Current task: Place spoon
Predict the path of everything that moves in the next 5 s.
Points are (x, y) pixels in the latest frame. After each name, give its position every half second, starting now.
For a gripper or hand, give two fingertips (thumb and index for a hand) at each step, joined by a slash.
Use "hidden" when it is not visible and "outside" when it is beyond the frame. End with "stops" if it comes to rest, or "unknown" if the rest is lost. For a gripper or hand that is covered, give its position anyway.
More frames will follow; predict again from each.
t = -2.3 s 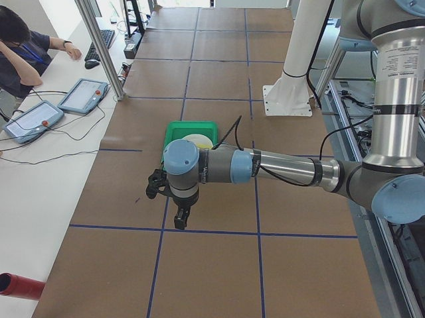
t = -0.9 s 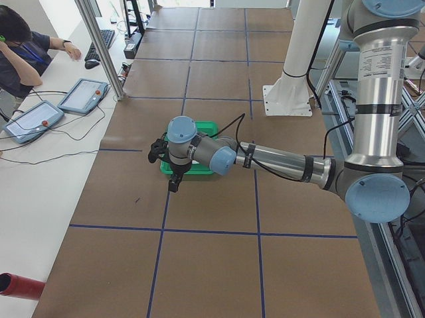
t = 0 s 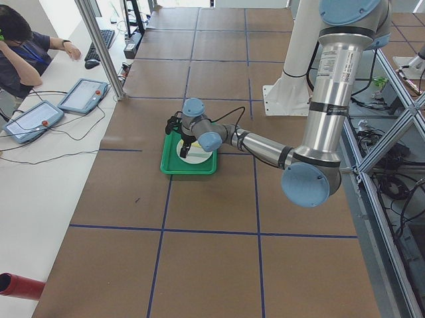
yellow plastic spoon: (197, 145) (197, 145) (197, 145) (197, 145) (197, 145) (197, 145) (197, 145) (196, 143) (196, 138) (196, 133) (195, 129)
black robot gripper: (182, 158)/(184, 156) (184, 150)/(186, 148) (186, 149)/(188, 147) (188, 148)/(190, 146) (190, 148)/(191, 146) (191, 147)/(192, 145) (192, 147)/(193, 145) (194, 145)/(194, 143) (195, 140)/(195, 138) (196, 136)/(196, 134) (196, 131)/(196, 129)
human hand on the left: (2, 40)/(0, 36) (3, 39)/(1, 35) (3, 39)/(1, 34) (3, 38)/(1, 33) (3, 38)/(0, 33) (3, 38)/(0, 33) (4, 37)/(1, 31) (7, 35)/(4, 30) (11, 34)/(9, 29) (19, 34)/(15, 29) (29, 38)/(23, 32)
human hand on the right: (71, 58)/(75, 60) (71, 58)/(75, 60) (71, 58)/(75, 60) (71, 58)/(75, 60) (71, 58)/(75, 60) (68, 57)/(72, 60) (58, 60)/(62, 63) (50, 62)/(54, 67) stops

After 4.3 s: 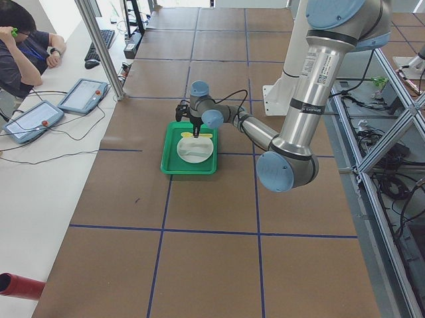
black robot gripper: (196, 138)/(196, 136) (196, 133)/(196, 131) (195, 131)/(195, 129) (194, 133)/(194, 131) (185, 141)/(185, 139) (175, 151)/(176, 148) (165, 160)/(167, 158) (174, 189)/(176, 186) (183, 218)/(185, 215) (190, 242)/(192, 239) (189, 242)/(191, 238)
human hand on the left: (14, 33)/(12, 28) (25, 36)/(20, 31) (31, 37)/(24, 31) (24, 30)/(18, 26) (20, 29)/(14, 24) (15, 28)/(10, 23) (11, 28)/(6, 23) (11, 28)/(5, 23) (10, 28)/(5, 23) (10, 29)/(4, 24) (12, 30)/(8, 26)

